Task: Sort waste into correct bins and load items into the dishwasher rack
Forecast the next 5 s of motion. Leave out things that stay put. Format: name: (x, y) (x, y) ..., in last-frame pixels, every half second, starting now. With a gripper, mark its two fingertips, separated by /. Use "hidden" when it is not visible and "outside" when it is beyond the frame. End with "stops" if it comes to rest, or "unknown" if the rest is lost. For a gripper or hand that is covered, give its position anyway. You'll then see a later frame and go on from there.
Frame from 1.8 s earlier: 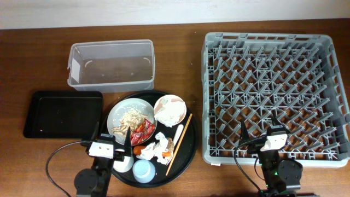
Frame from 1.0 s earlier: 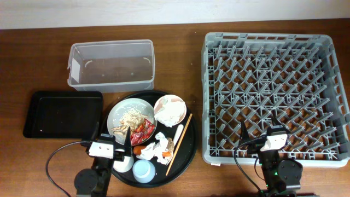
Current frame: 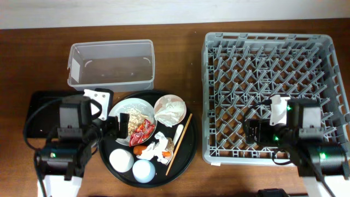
crumpled white napkin: (170, 112) (170, 112) (170, 112) (154, 96) (137, 80) (131, 74) hidden (131, 74) stops
crumpled white napkin: (156, 149) (156, 149) (156, 149) (156, 149) (156, 149) (156, 150) (149, 100) (142, 66) (140, 68) stops
red wrapper: (142, 132) (142, 132) (142, 132) (142, 132) (142, 132) hidden (142, 132) (142, 132) (142, 132) (144, 106) (143, 86)
robot's left gripper: (99, 114)/(128, 118) (150, 98)/(173, 108) (169, 103)/(169, 103) (121, 53)/(121, 53) (130, 110)/(156, 115) (152, 146)/(163, 151) (153, 140)/(153, 140) (126, 61)/(142, 62) (126, 132)/(141, 133) (131, 133)/(131, 133) (130, 66)/(134, 66)

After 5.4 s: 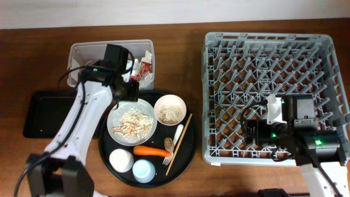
pink bowl: (170, 110) (170, 110) (161, 104) (153, 97) (120, 101) (87, 104) (82, 100) (75, 101) (136, 102) (166, 112) (171, 116)
grey plate: (132, 122) (132, 122) (128, 127) (125, 133) stops
white cup: (121, 160) (121, 160) (123, 164) (125, 169) stops
rice leftovers: (170, 114) hidden hidden hidden hidden (83, 123) stops
peanut shell and rice scraps: (132, 124) (132, 124) (129, 130) (127, 135) stops
robot's left gripper: (118, 91)/(136, 92) (170, 111)/(183, 117) (178, 125)/(179, 126) (170, 109)/(170, 109) (100, 91)/(100, 91) (85, 104)/(85, 104) (81, 102)/(81, 102) (72, 101)/(72, 101) (140, 104)/(140, 104) (176, 122)/(176, 122) (85, 125)/(106, 118)
robot's right gripper: (243, 129)/(271, 128) (242, 129)/(270, 129) (242, 131)/(270, 130) (242, 131)/(270, 130) (242, 131)/(270, 131) (242, 131)/(270, 131) (242, 131)/(270, 131) (242, 131)/(270, 131) (242, 131)/(270, 131) (242, 131)/(270, 131) (231, 134)/(257, 132)

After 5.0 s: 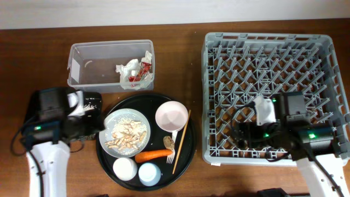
pink bowl: (171, 116) (172, 117) (205, 92) (253, 55) hidden (316, 57) (312, 53) (302, 61) (296, 67) stops
robot's left gripper: (85, 125)/(106, 118) (72, 131)/(93, 120) stops
robot's right gripper: (231, 134)/(257, 132) (176, 110)/(192, 105) (188, 95)/(188, 95) (342, 47)/(343, 47) (342, 41)/(342, 41) (323, 60)/(323, 60) (320, 49)/(320, 49) (290, 53)/(299, 50) (244, 97)/(262, 97) (147, 182)/(156, 161) (144, 174)/(151, 160)

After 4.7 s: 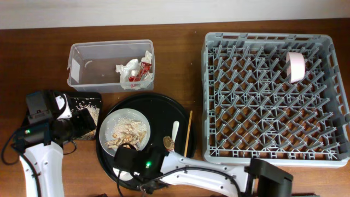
grey plate: (125, 133) (125, 133) (125, 133) (125, 133) (125, 133) (125, 133) (134, 127) (135, 125) (136, 125) (136, 125) (138, 122)
light blue cup: hidden hidden (330, 124) (314, 132) (314, 133) (314, 133) (315, 132) (317, 131) stops
white cup: (125, 169) (125, 169) (125, 169) (125, 169) (125, 169) (125, 169) (130, 162) (130, 160) hidden hidden (280, 70)
orange carrot: hidden (153, 150) (153, 150) (153, 150) (153, 150) (153, 150) (159, 147) (159, 147) (160, 146) stops
white plastic fork: (173, 142) (174, 142) (174, 142) (174, 142) (174, 142) (174, 142) (180, 141) stops
wooden chopstick: (187, 143) (187, 143) (187, 143) (187, 143) (187, 143) (187, 143) (193, 144) stops
brown food lump: (168, 143) (166, 133) (165, 130) (165, 130) (165, 130) (165, 130) (172, 129) hidden hidden (176, 129) (176, 129)
round black tray: (146, 142) (146, 142) (146, 142) (146, 142) (146, 142) (146, 142) (154, 138) stops
peanut shell and rice scraps: (127, 135) (127, 135) (127, 135) (127, 135) (127, 135) (127, 135) (135, 129) (137, 127) (138, 126) (138, 126) (140, 123)
robot's left gripper: (71, 131)/(92, 120) (71, 131)/(92, 120) (71, 131)/(93, 120) (71, 131)/(93, 120) (95, 153)/(95, 153) (98, 165)/(98, 165) (105, 150)/(105, 150) (76, 142)/(92, 133) (64, 150)/(85, 134) stops
robot's right gripper: (143, 183)/(153, 162) (150, 171)/(158, 158) (323, 94)/(339, 103) (314, 116)/(336, 136) (282, 106)/(293, 110) (282, 108)/(293, 112) (282, 108)/(293, 112) (227, 112)/(247, 105) (126, 158)/(138, 135) (122, 168)/(130, 150) (204, 74)/(221, 67)

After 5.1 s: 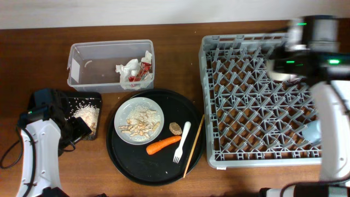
grey plate: (139, 121) (139, 121) (139, 121) (139, 121) (139, 121) (139, 121) (139, 121) (139, 121) (136, 122) (132, 122) (118, 119)
white cup: (280, 70) (331, 98) (328, 103) (329, 101) (333, 94) (326, 95) stops
peanut shell and rice scraps: (141, 123) (141, 123) (141, 123) (141, 123) (141, 123) (141, 123) (141, 123) (141, 123) (138, 124) (135, 126) (116, 125)
robot's left gripper: (64, 150)/(85, 134) (64, 150)/(85, 134) (64, 150)/(85, 134) (64, 150)/(85, 134) (64, 150)/(85, 134) (64, 150)/(85, 134) (110, 120)/(134, 117) (162, 112)/(175, 113) (163, 115)/(163, 115) (159, 118)/(159, 118) (149, 120)/(149, 120)
robot's right gripper: (267, 60)/(286, 60) (330, 86)/(345, 95) (330, 91)/(343, 99) (321, 89)/(344, 104) (335, 85)/(349, 95) (318, 86)/(341, 102) (239, 113)/(267, 117) (244, 136)/(273, 141) stops

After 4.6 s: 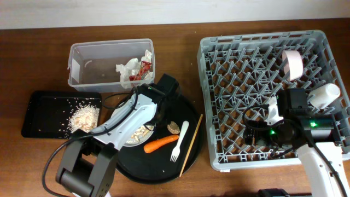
grey plate: (131, 123) (114, 118) (98, 113) (85, 107) (79, 97) (102, 103) (131, 112) (149, 118) (194, 97) (261, 63) (265, 63)
orange carrot: (161, 143) (161, 143) (160, 143) (160, 142) (160, 142) (160, 142) (160, 142) (161, 143) (164, 148) (167, 152) (167, 152)
peanut shell and rice scraps: (134, 126) (111, 125) (89, 123) (76, 122) stops
robot's left gripper: (157, 120)/(157, 120) (148, 116)/(148, 116) (118, 104)/(118, 104) (84, 90)/(84, 90) (63, 86)/(63, 86) (163, 115)/(163, 115) (92, 113)/(113, 107) (69, 123)/(91, 111) stops
robot's right gripper: (244, 136)/(273, 141) (244, 136)/(272, 141) (244, 136)/(273, 141) (244, 136)/(272, 141) (244, 136)/(272, 141) (244, 136)/(273, 141) (223, 131)/(249, 127) (162, 109)/(176, 104) (177, 80)/(177, 80) (325, 48)/(325, 48) (281, 61)/(281, 61)

